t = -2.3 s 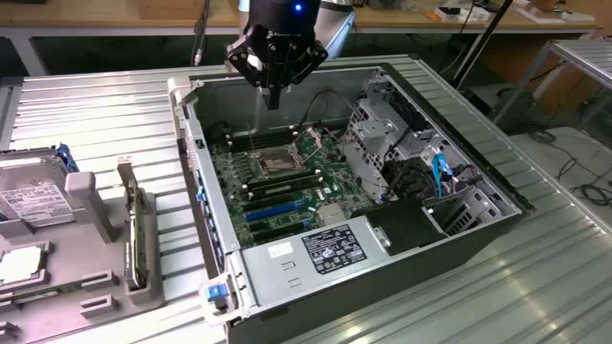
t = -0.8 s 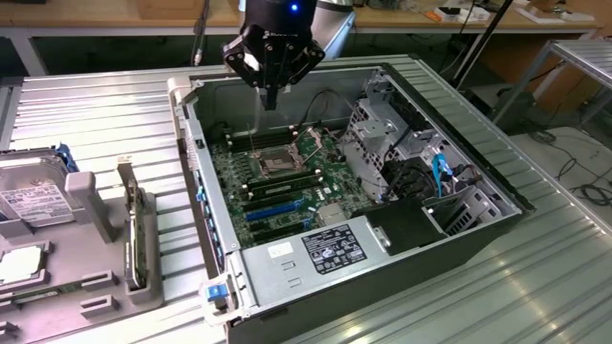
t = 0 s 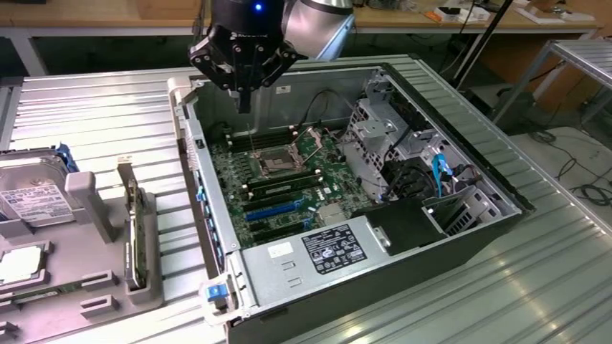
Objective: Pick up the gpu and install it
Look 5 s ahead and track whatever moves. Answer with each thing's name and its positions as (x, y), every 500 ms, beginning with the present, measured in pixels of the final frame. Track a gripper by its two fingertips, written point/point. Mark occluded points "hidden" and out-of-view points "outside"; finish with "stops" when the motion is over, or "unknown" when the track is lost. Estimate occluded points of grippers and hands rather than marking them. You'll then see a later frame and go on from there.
gripper: (245, 107)/(244, 107) (231, 109)/(231, 109) (216, 111)/(215, 111) (198, 113)/(198, 113) (184, 118)/(183, 118) (174, 122)/(174, 122) (157, 129)/(157, 129) (137, 138)/(137, 138) (113, 149)/(112, 150) (89, 159)/(88, 159) (88, 159)/(88, 159)

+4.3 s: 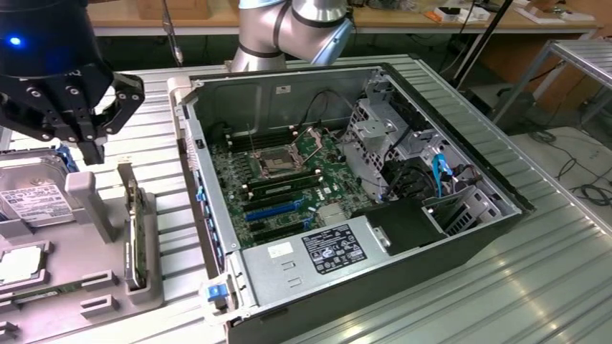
gripper: (97, 156)/(96, 156) (88, 159)/(88, 159) (88, 159)/(88, 159) (88, 159)/(88, 159) (89, 161)/(89, 161) (91, 166)/(91, 166) (94, 171)/(93, 171) (96, 171)/(92, 171) (111, 168)/(75, 173) (117, 168)/(70, 175) (122, 173)/(76, 180)

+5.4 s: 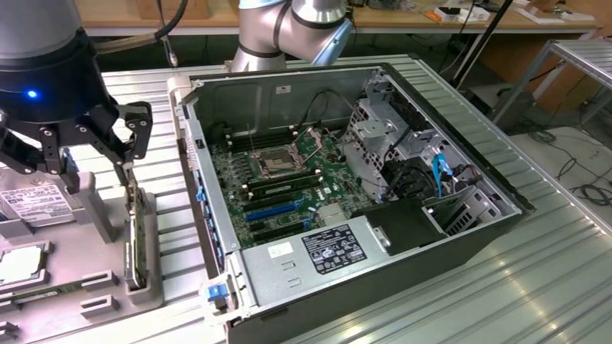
gripper: (124, 178)/(79, 186) (127, 188)/(82, 196) (129, 196)/(86, 204) (133, 204)/(90, 212) (141, 213)/(99, 222) (146, 222)/(105, 231) (148, 228)/(108, 237) (149, 233)/(110, 241) (149, 237)/(110, 245) (150, 241)/(112, 249) (151, 242)/(114, 250)

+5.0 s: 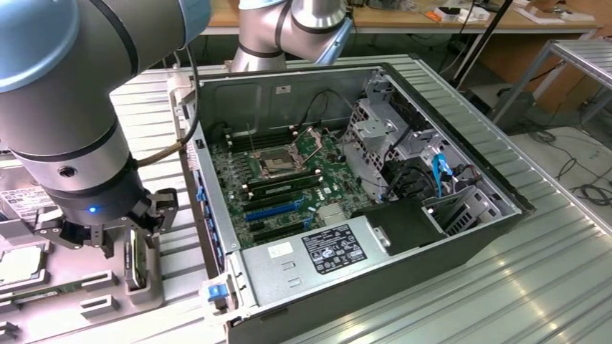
gripper: (151, 242)/(114, 250) (150, 241)/(114, 249) (148, 238)/(112, 246) (149, 238)/(113, 246) (149, 238)/(113, 246) (150, 238)/(113, 246) (146, 239)/(118, 246) (145, 240)/(121, 245) stops

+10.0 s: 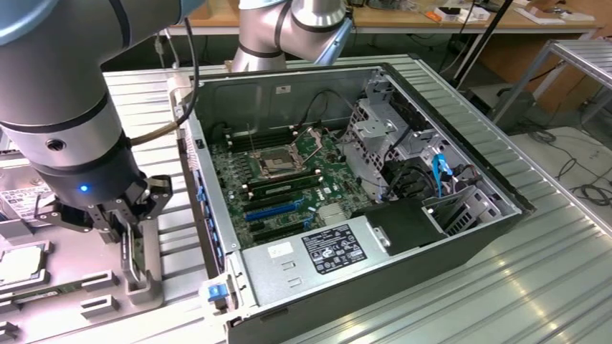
graphics card: (130, 227) (128, 225) (126, 221) (124, 218) (122, 214) (119, 210) (117, 205) (114, 201) (111, 194) (109, 189) (106, 184)
gripper: (135, 230)/(120, 233) (133, 227)/(118, 230) (131, 223)/(116, 226) (129, 219)/(114, 222) (127, 214)/(111, 217) (124, 209)/(108, 212) (122, 205)/(106, 208) (119, 199)/(102, 202) (117, 195)/(100, 197) (114, 188)/(96, 191) (111, 183)/(93, 185)

